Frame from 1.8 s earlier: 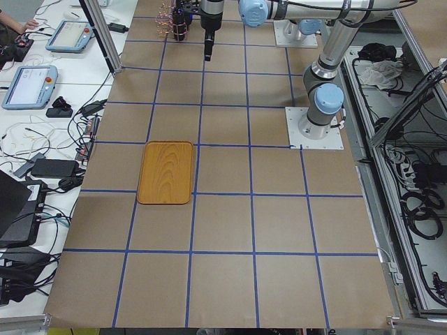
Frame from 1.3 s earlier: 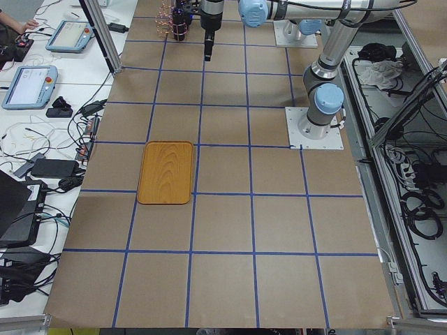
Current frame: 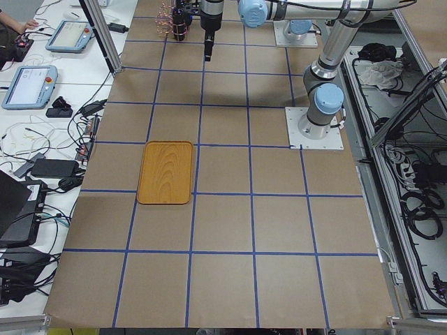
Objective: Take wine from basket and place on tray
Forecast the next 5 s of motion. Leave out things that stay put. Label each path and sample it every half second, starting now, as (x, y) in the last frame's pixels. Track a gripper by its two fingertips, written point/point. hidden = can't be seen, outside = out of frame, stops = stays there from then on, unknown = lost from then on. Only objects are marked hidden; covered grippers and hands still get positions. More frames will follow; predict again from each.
dark wine bottle: (186, 15) (186, 15) (186, 15) (187, 14) (187, 10) (190, 6) (199, 13) (218, 36) (230, 52) (231, 57) (232, 63)
robot's right gripper: outside outside outside outside outside outside outside (231, 19)/(233, 15) (232, 38)/(234, 35) (234, 45)/(236, 41) (235, 48)/(238, 45)

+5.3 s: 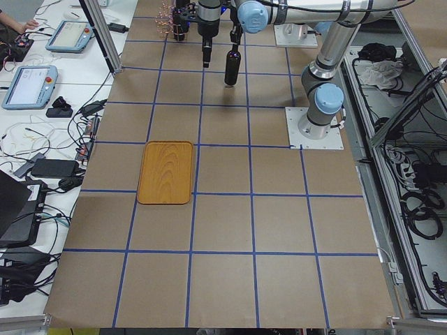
dark wine bottle: (233, 66) (231, 69) (231, 69) (231, 69) (231, 69) (231, 69) (231, 69) (231, 69) (231, 69) (224, 67) (215, 65)
robot's left gripper: (206, 68)/(206, 53) (206, 71)/(206, 56) (206, 72)/(206, 57) (207, 69)/(208, 53) (214, 52)/(215, 38) (225, 44)/(228, 32) (230, 53)/(233, 40) (233, 58)/(235, 46) (233, 58)/(235, 50) (232, 56)/(233, 51) (219, 52)/(220, 47)
robot's right gripper: (235, 48)/(238, 45) (235, 49)/(239, 42) (233, 41)/(238, 31) (226, 14)/(230, 5) outside outside outside stops

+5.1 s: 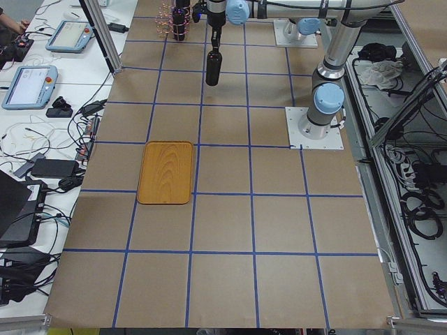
dark wine bottle: (214, 65) (196, 90) (179, 115) (161, 140) (161, 148) (162, 154) stops
robot's left gripper: (216, 52)/(217, 47) (191, 69)/(193, 64) (170, 102)/(172, 96) (160, 127)/(162, 121) (160, 140)/(163, 133) (161, 143)/(163, 136) (160, 140)/(166, 123) (169, 100)/(173, 84) (184, 58)/(187, 44) (202, 43)/(205, 28) (212, 46)/(214, 31)

